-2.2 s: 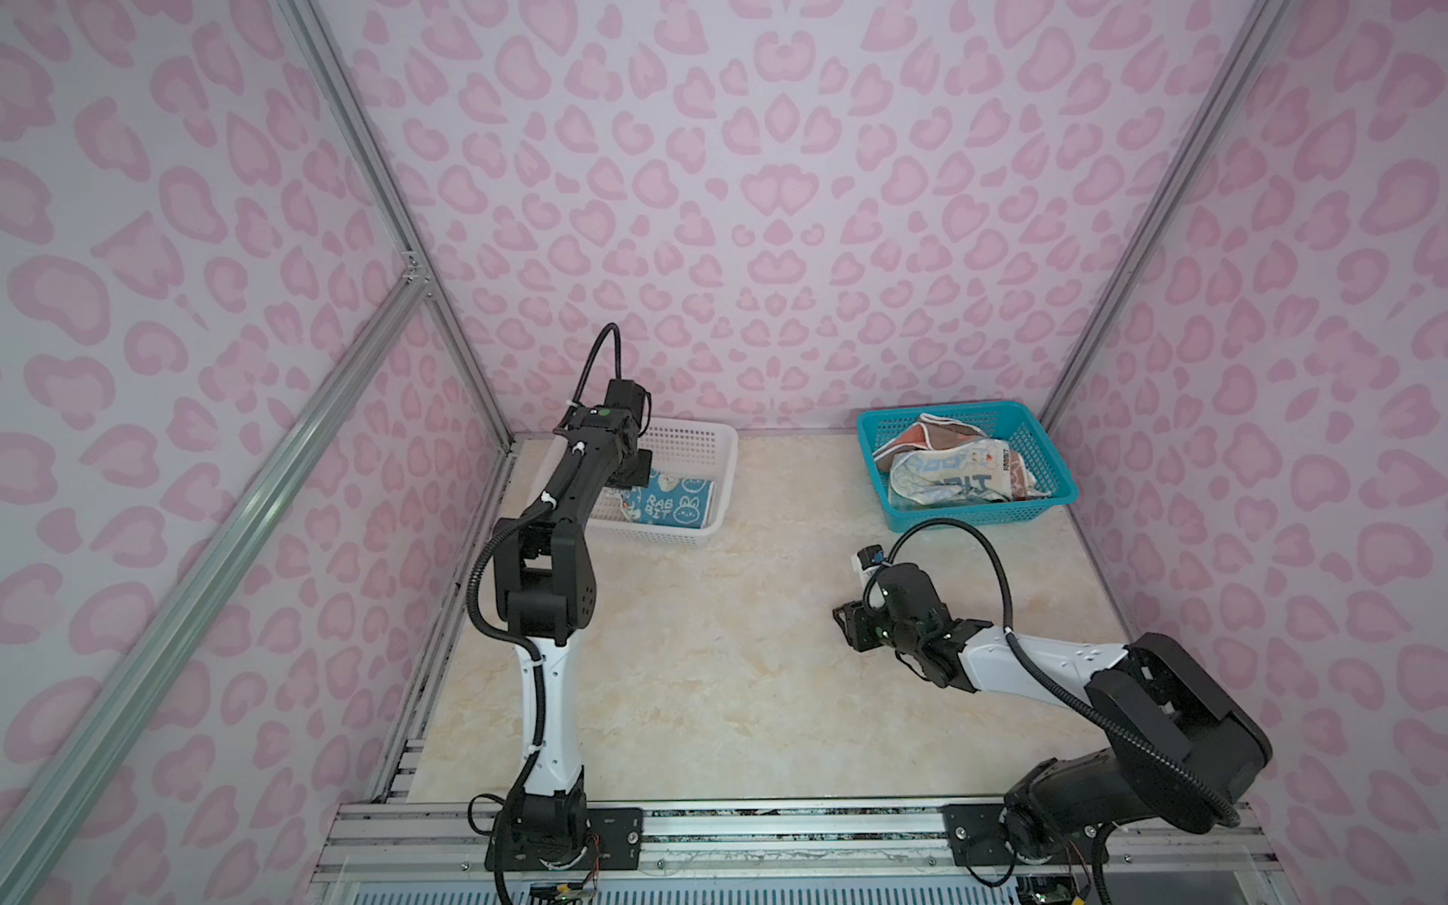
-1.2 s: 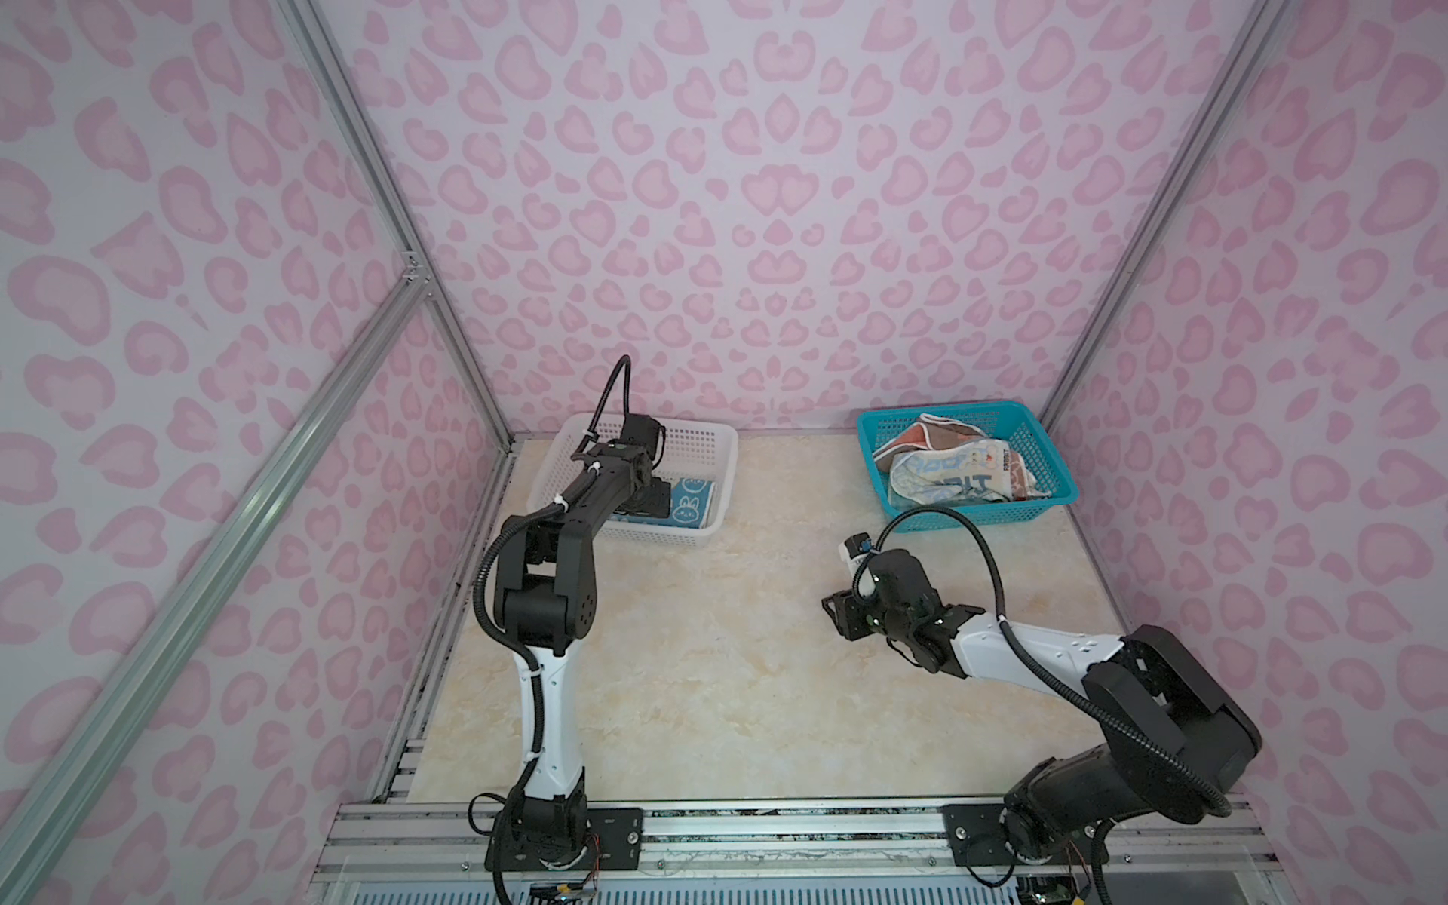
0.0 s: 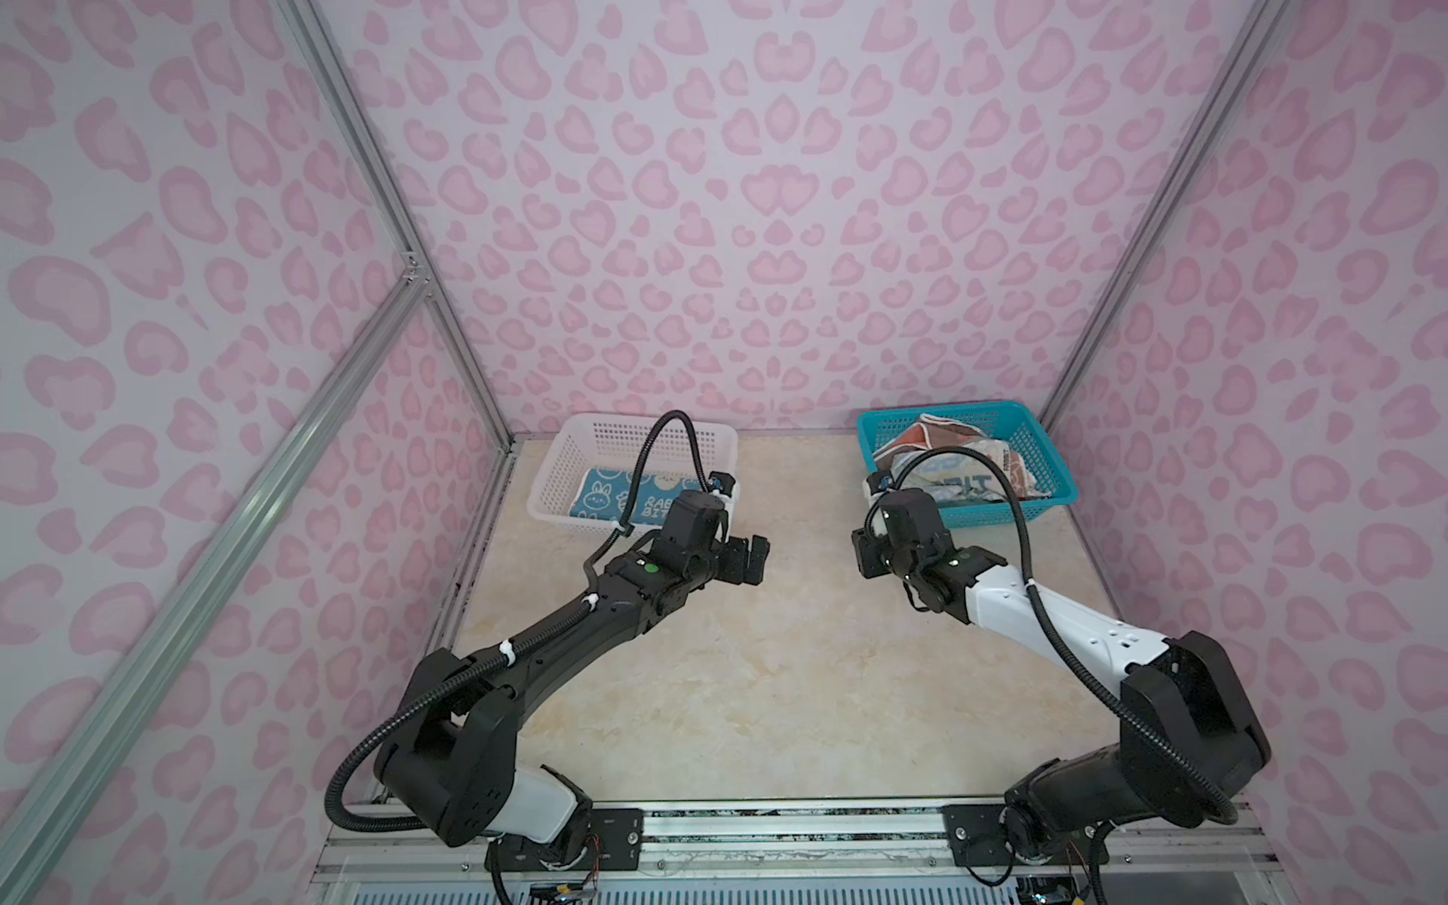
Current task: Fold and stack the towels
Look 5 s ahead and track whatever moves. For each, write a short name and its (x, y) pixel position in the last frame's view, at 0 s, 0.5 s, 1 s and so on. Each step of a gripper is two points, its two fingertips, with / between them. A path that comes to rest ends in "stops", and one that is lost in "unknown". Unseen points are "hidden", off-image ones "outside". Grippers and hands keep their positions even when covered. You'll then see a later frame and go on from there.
striped RABBIT lettering towel: (962, 473) (962, 473) (962, 473) (961, 473) (957, 473) (971, 471) (940, 458) (860, 491) (796, 559) (788, 589) (802, 589)
robot's left gripper: (716, 535)/(769, 547) (771, 573)/(823, 595) (770, 576)/(822, 600) (760, 572)/(812, 597) (759, 572)/(810, 597) (752, 567)/(806, 588) (733, 560)/(790, 576) (696, 559)/(758, 570) (677, 562)/(741, 570) (685, 568)/(747, 582) (655, 561)/(715, 561)
robot's right gripper: (855, 537)/(882, 530) (927, 474)/(957, 476) (932, 451)/(959, 459) (924, 440)/(948, 453) (937, 453)/(938, 453) (955, 409)/(956, 409) (935, 378)/(935, 378) (843, 409)/(843, 409) (801, 480)/(801, 480) (856, 531)/(861, 530) (816, 575)/(837, 554)

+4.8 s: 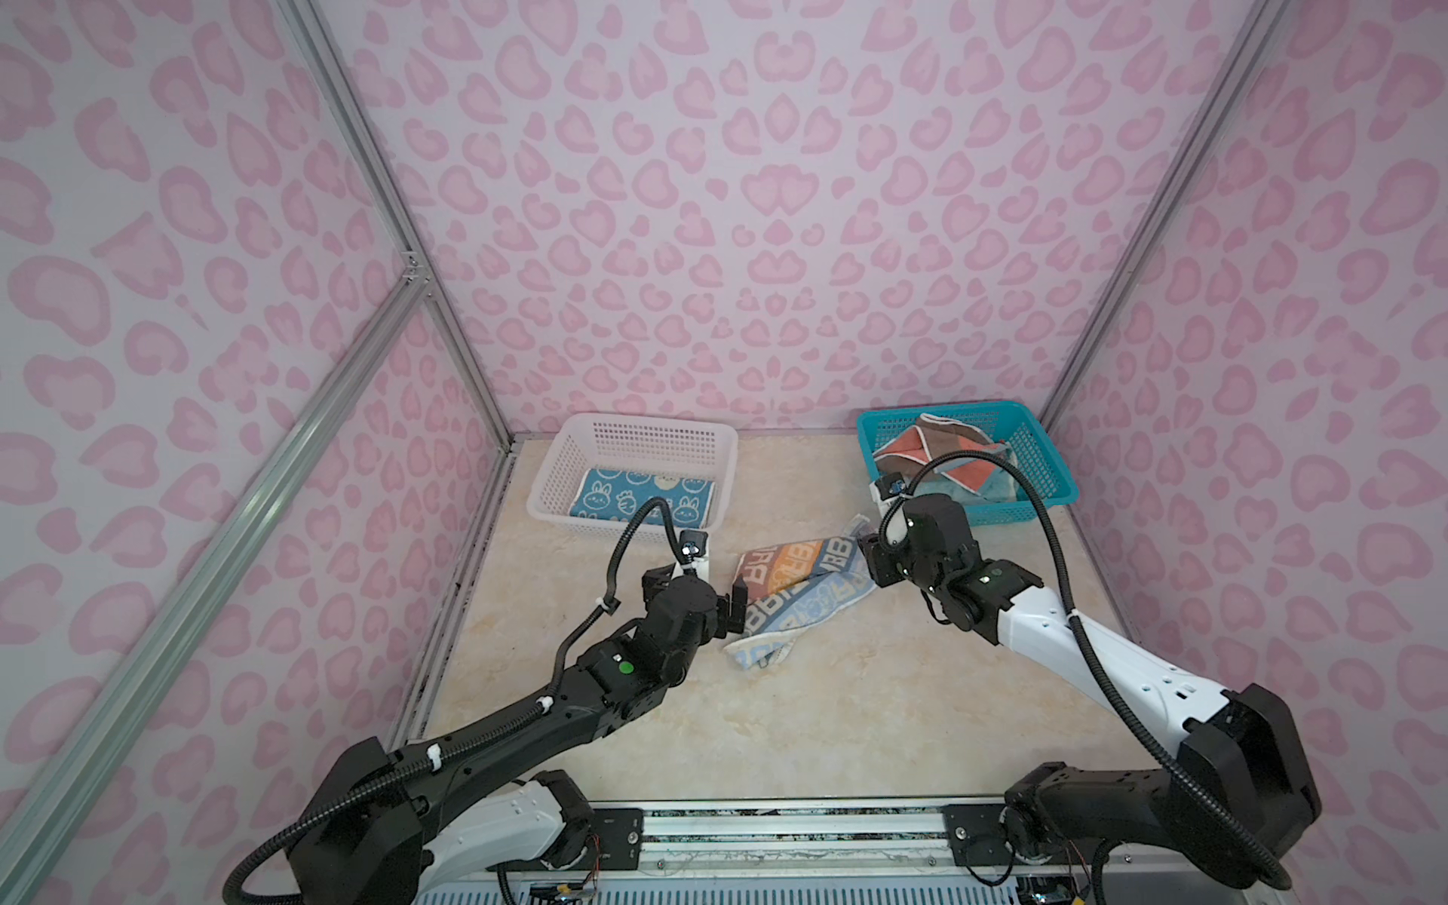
striped RABBIT lettering towel: (799, 591) (807, 587) (810, 585) (809, 581) (808, 577) (860, 574) (863, 573) (860, 570) (864, 595) (876, 613) (876, 613)
robot's left gripper: (679, 566)/(740, 576) (618, 567)/(677, 556) (599, 578)/(660, 564) (605, 580)/(665, 567) (621, 574)/(681, 569) (705, 571)/(759, 589) (800, 565)/(847, 601) (787, 547)/(836, 578) (754, 549)/(802, 580) (747, 574)/(791, 604) (764, 608)/(797, 618)
robot's right gripper: (857, 542)/(886, 531) (754, 622)/(766, 594) (728, 649)/(736, 626) (732, 650)/(733, 647) (761, 586)/(762, 585) (921, 561)/(922, 560) (899, 507)/(901, 507) (866, 498)/(867, 498) (901, 593)/(901, 592) (919, 594)/(951, 590) (906, 587)/(937, 579)

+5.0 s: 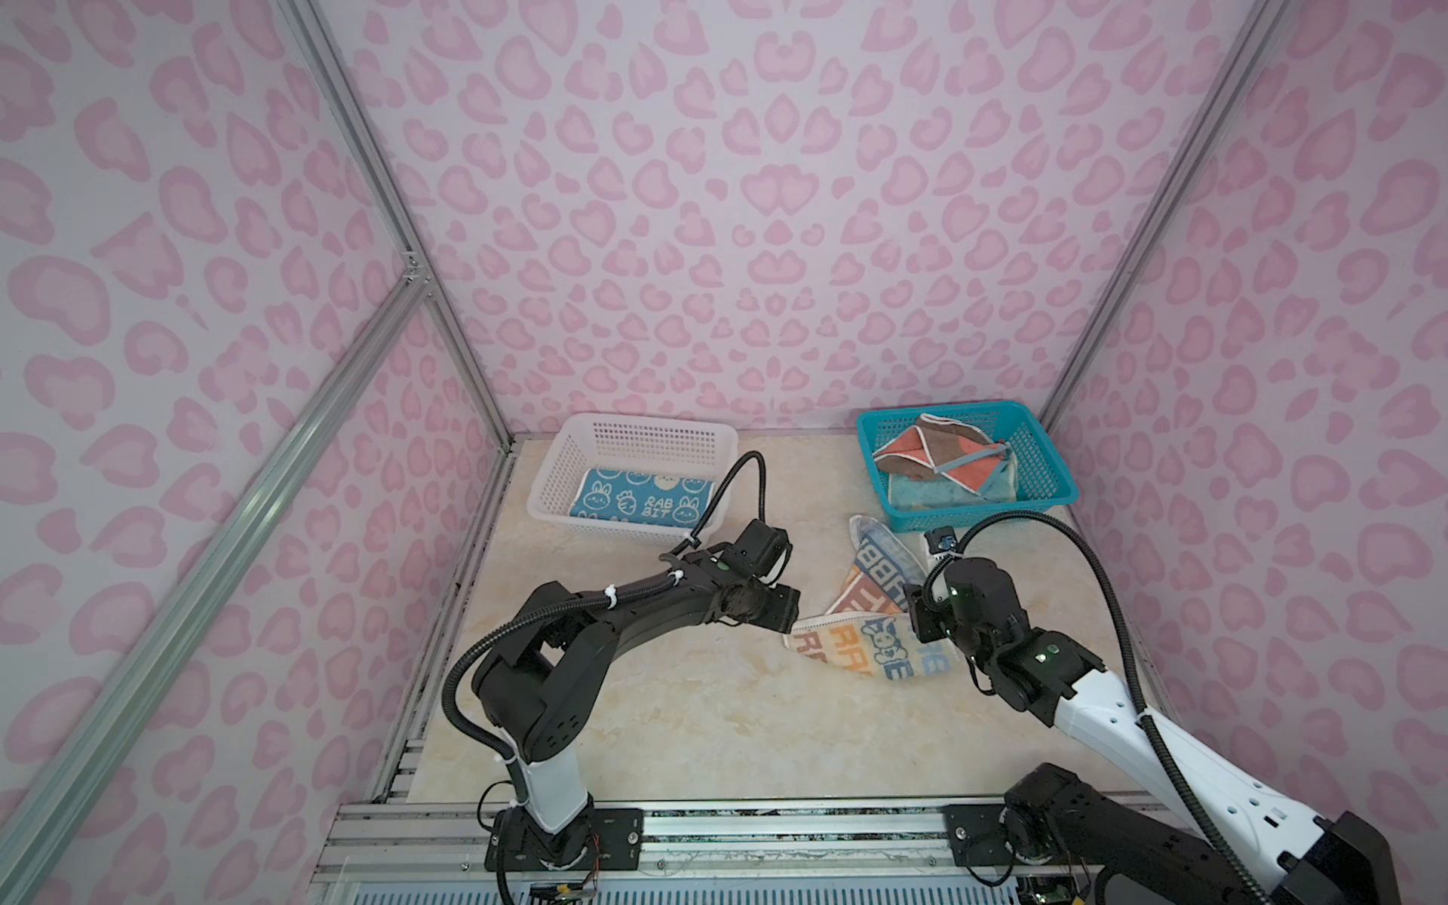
striped RABBIT lettering towel: (876, 613) (876, 613) (877, 613) (869, 617) (846, 615) (820, 612) (795, 609) (792, 601) (794, 593) (796, 584) (797, 564)
robot's left gripper: (764, 608)/(797, 618) (773, 634)/(798, 637) (794, 637)/(795, 637) (773, 612)/(775, 613) (758, 579)/(760, 581) (748, 556)/(749, 558) (723, 538)/(724, 539) (715, 538)/(716, 539) (711, 540)/(713, 540) (712, 510)/(714, 511) (724, 448)/(726, 448)
robot's right gripper: (906, 587)/(937, 579) (902, 589)/(933, 580) (900, 594)/(930, 584) (864, 585)/(889, 568) (802, 580)/(814, 552) (780, 597)/(784, 578) (786, 641)/(789, 627) (773, 654)/(777, 647) (771, 636)/(772, 636) (834, 559)/(834, 559) (912, 451)/(913, 451)

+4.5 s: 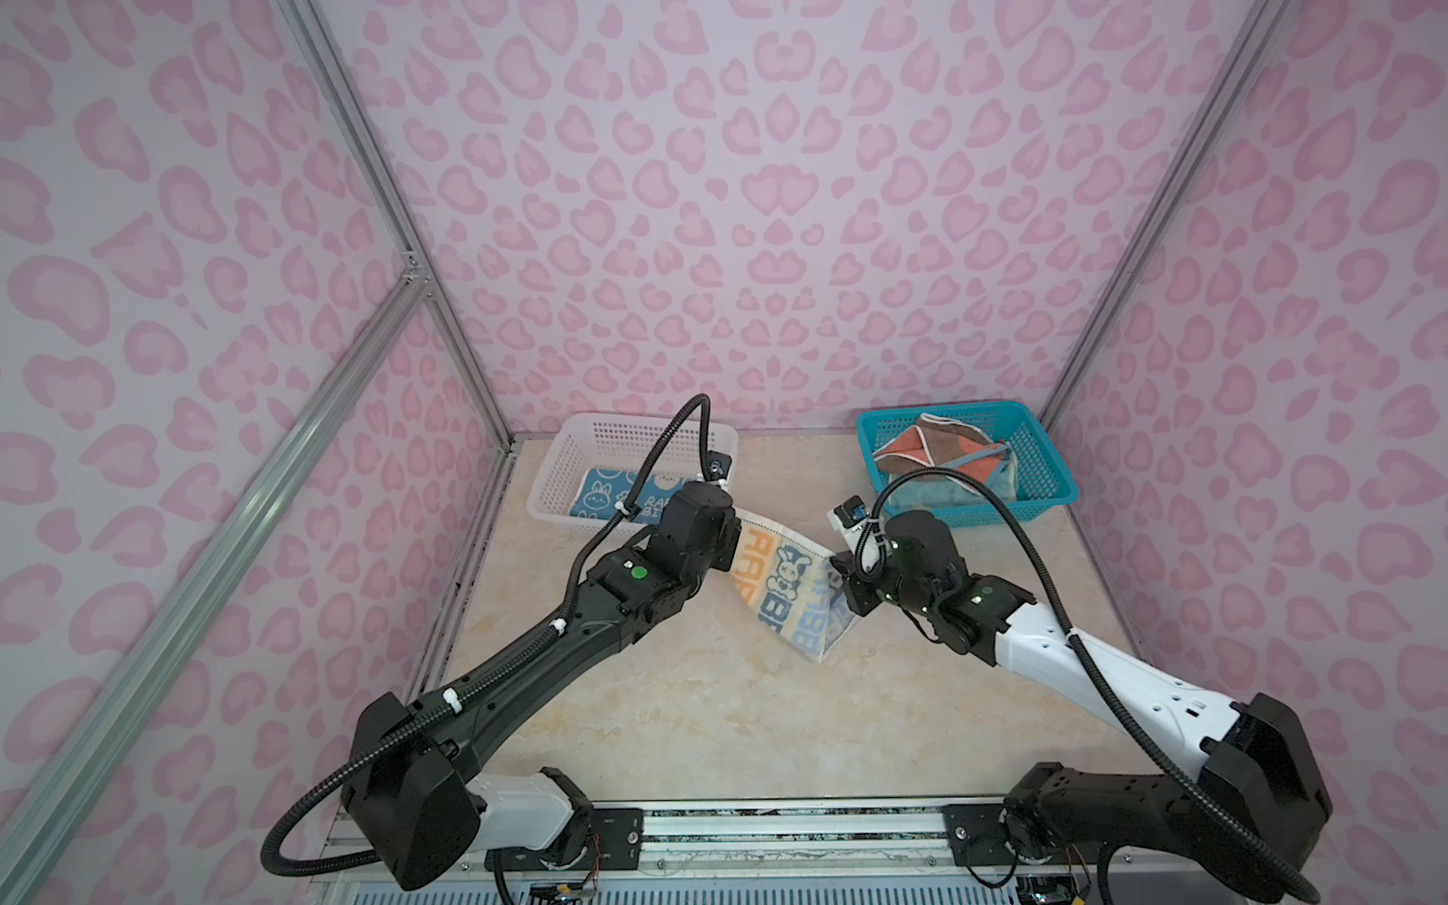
striped RABBIT lettering towel: (796, 584) (797, 564) (798, 544) (808, 555) (817, 575) (800, 564) (796, 595) (797, 604) stops
robot's left gripper: (712, 510)/(714, 511) (724, 448)/(726, 448) (704, 423)/(707, 424) (702, 434)/(705, 434) (733, 438)/(735, 439) (733, 454)/(735, 455) (723, 515)/(724, 516) (726, 561)/(727, 561) (720, 615)/(722, 616) (685, 624)/(725, 631) (708, 576)/(760, 587)
robot's right gripper: (834, 559)/(834, 559) (912, 451)/(913, 451) (939, 432)/(939, 432) (938, 437)/(939, 436) (915, 454)/(916, 454) (895, 470)/(897, 469) (879, 556)/(880, 556) (884, 599)/(885, 598) (865, 659)/(866, 659) (853, 663)/(873, 654) (854, 599)/(876, 594)

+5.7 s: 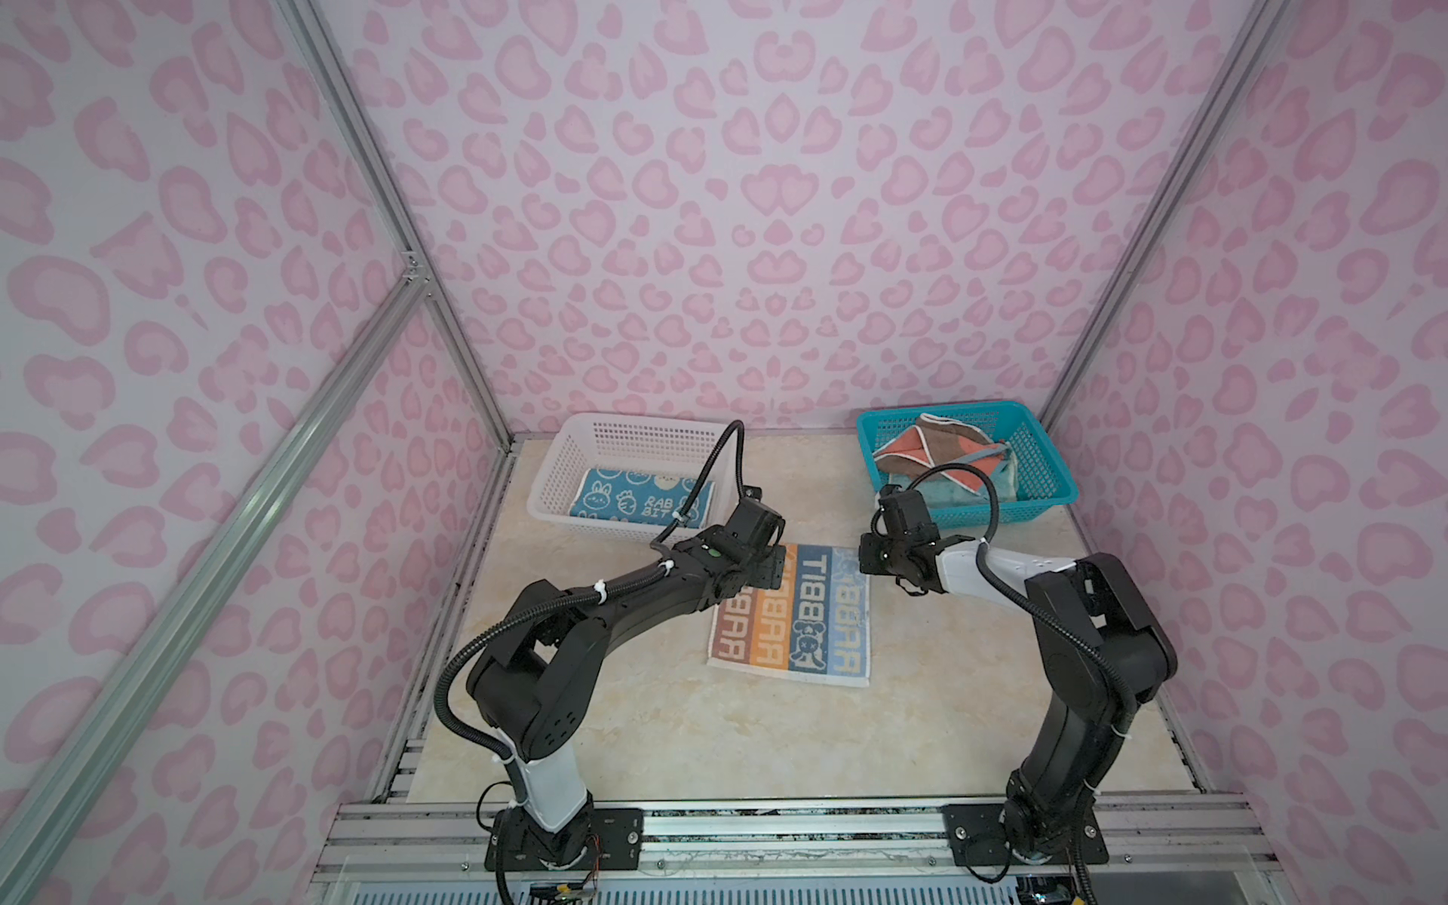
striped RABBIT lettering towel: (792, 611) (792, 611) (792, 611) (793, 611) (801, 621) (812, 637) (816, 642) (814, 641) (810, 638) (815, 628) (819, 615)
robot's left gripper: (727, 552)/(774, 560) (723, 552)/(769, 560) (723, 553)/(769, 561) (720, 557)/(766, 565) (732, 551)/(778, 562) (771, 540)/(810, 552) (772, 543)/(805, 551) (790, 545)/(807, 549) (796, 546)/(797, 546) (791, 512)/(793, 512) (770, 534)/(772, 534)
robot's right gripper: (861, 551)/(879, 552) (860, 551)/(867, 551) (859, 563)/(876, 564) (855, 563)/(865, 563) (878, 583)/(879, 583) (897, 612)/(898, 612) (909, 620)/(909, 620) (903, 619)/(904, 619) (902, 617)/(903, 617) (910, 575)/(911, 575) (899, 601)/(899, 601)

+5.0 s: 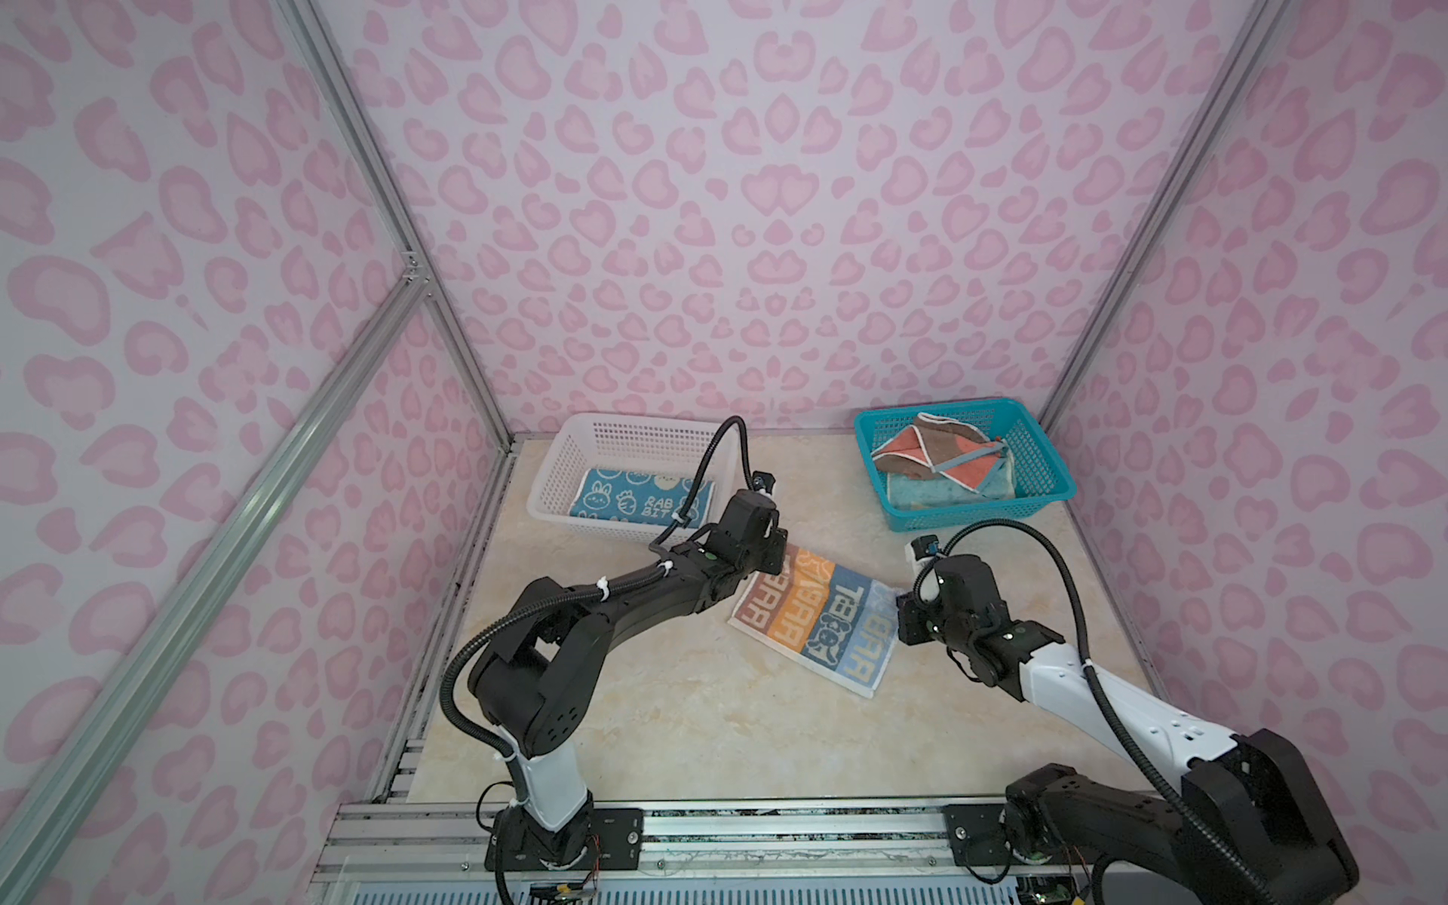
striped RABBIT lettering towel: (819, 615) (810, 633) (808, 647) (808, 649) (806, 649) (804, 644) (800, 635) (797, 626) (801, 617) (790, 570) (769, 523)
robot's left gripper: (770, 534)/(772, 534) (756, 563)/(758, 563) (736, 595)/(749, 599) (698, 592)/(746, 602) (705, 586)/(754, 596) (697, 590)/(746, 595) (696, 613)/(744, 616) (718, 624)/(755, 622) (748, 628)/(749, 628) (763, 529)/(765, 529) (717, 454)/(720, 454)
robot's right gripper: (899, 601)/(899, 601) (876, 644)/(876, 643) (857, 686)/(863, 683) (853, 697)/(874, 683) (868, 677)/(896, 674) (868, 663)/(879, 663) (865, 616)/(876, 614) (860, 611)/(871, 608) (856, 610)/(869, 607) (881, 598)/(909, 592) (872, 619)/(895, 610)

